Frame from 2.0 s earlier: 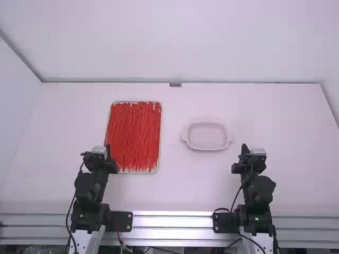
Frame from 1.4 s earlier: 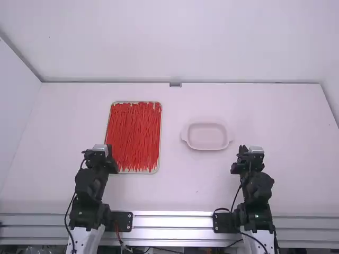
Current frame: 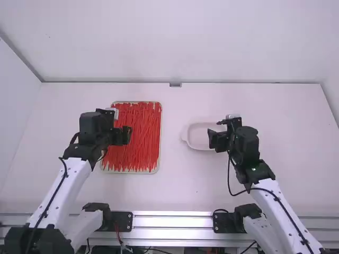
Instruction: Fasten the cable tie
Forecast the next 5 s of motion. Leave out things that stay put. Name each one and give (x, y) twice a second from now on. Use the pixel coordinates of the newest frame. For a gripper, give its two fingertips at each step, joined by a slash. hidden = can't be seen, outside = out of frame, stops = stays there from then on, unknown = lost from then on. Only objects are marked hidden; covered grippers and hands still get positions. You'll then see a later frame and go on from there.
robot's left gripper: (114, 129)/(132, 130) (118, 126)/(137, 126) (118, 130)/(138, 129) (114, 131)/(134, 130) (111, 124)/(132, 123) (115, 107)/(137, 111) (128, 101)/(148, 107) (137, 105)/(150, 109) (144, 112)/(153, 115) (144, 116)/(153, 119) (145, 117)/(153, 120)
robot's right gripper: (208, 130)/(227, 127) (200, 131)/(221, 127) (198, 133)/(218, 129) (198, 133)/(218, 129) (193, 132)/(214, 127) (190, 134)/(209, 128) (191, 135)/(210, 128) stops

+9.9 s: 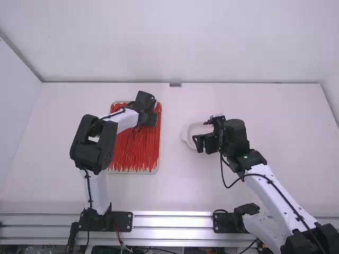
red cable tie: (144, 137) (144, 137) (144, 137) (144, 137) (144, 137) (144, 137) (144, 137) (144, 137) (144, 137) (143, 134) (141, 123)
robot's left gripper: (149, 119)/(153, 120) (148, 118)/(154, 119) (148, 118)/(153, 119) (148, 119)/(152, 120) (148, 120)/(152, 121) (149, 119)/(152, 120) (149, 119)/(150, 120) (149, 119)/(150, 119) (149, 119)/(150, 120) (148, 120)/(149, 120) (148, 96)/(149, 96)

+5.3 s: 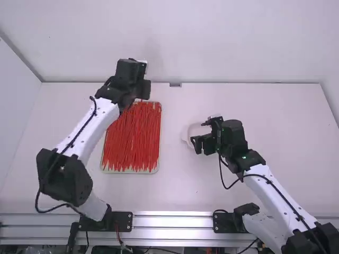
red cable tie: (140, 117) (132, 118) (139, 124) (150, 121) (164, 122) (168, 122) (172, 121) (178, 119) (187, 115) (185, 115) (187, 110)
robot's left gripper: (144, 85)/(145, 85) (133, 81)/(134, 82) (138, 92)/(139, 93) (149, 88)/(150, 88) (164, 90)/(165, 90) (168, 92)/(168, 92) (168, 92)/(168, 92) (160, 86)/(177, 96) (155, 84)/(169, 100) (159, 79)/(165, 104) (180, 77)/(178, 100)
robot's right gripper: (191, 138)/(210, 132) (189, 134)/(208, 127) (180, 130)/(197, 119) (178, 121)/(193, 108) (166, 117)/(181, 103) (167, 111)/(175, 104) (170, 108)/(170, 108) (175, 106)/(175, 106) (185, 105)/(185, 105) (179, 108)/(179, 108) (184, 101)/(184, 101)

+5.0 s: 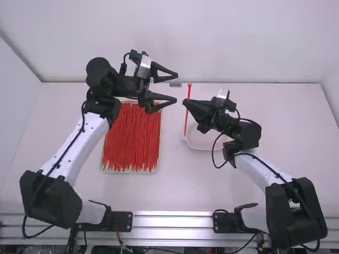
red cable tie: (187, 110) (185, 110) (185, 110) (185, 110) (185, 109) (182, 104) (175, 96) (175, 93) (176, 93) (176, 94) (181, 95)
robot's left gripper: (179, 76)/(177, 100) (187, 80)/(185, 97) (190, 85)/(188, 97) (190, 89)/(189, 92) (190, 88)/(190, 88) (181, 77)/(181, 77) (174, 69)/(174, 69) (174, 63)/(174, 63) (174, 62)/(174, 62) (174, 62)/(174, 62) (174, 56)/(175, 72)
robot's right gripper: (184, 101)/(184, 101) (183, 101)/(183, 101) (183, 101)/(183, 101) (183, 101)/(183, 101) (181, 106)/(184, 97) (180, 114)/(185, 97) (176, 121)/(179, 104) (175, 122)/(178, 107) (174, 120)/(175, 116) (174, 119)/(174, 119) (180, 117)/(180, 117)

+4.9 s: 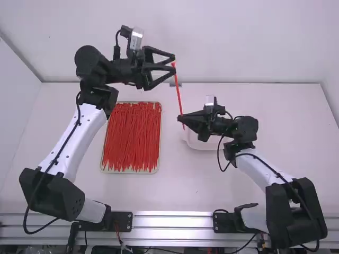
red cable tie: (179, 96) (192, 88) (208, 78) (218, 67) (211, 65) (204, 73) (198, 78) (191, 83) stops
robot's left gripper: (174, 57)/(175, 70) (161, 58)/(166, 70) (159, 62)/(165, 76) (159, 62)/(165, 76) (158, 61)/(165, 73) (158, 59)/(165, 69) (170, 59)/(177, 69) (170, 53)/(177, 59) (179, 54)/(185, 58) (181, 55)/(182, 55) (182, 56)/(182, 56)
robot's right gripper: (179, 118)/(179, 118) (190, 111)/(190, 111) (203, 102)/(203, 102) (212, 87)/(212, 87) (207, 86)/(207, 86) (206, 93)/(206, 93) (204, 100)/(204, 100) (200, 105)/(200, 105) stops

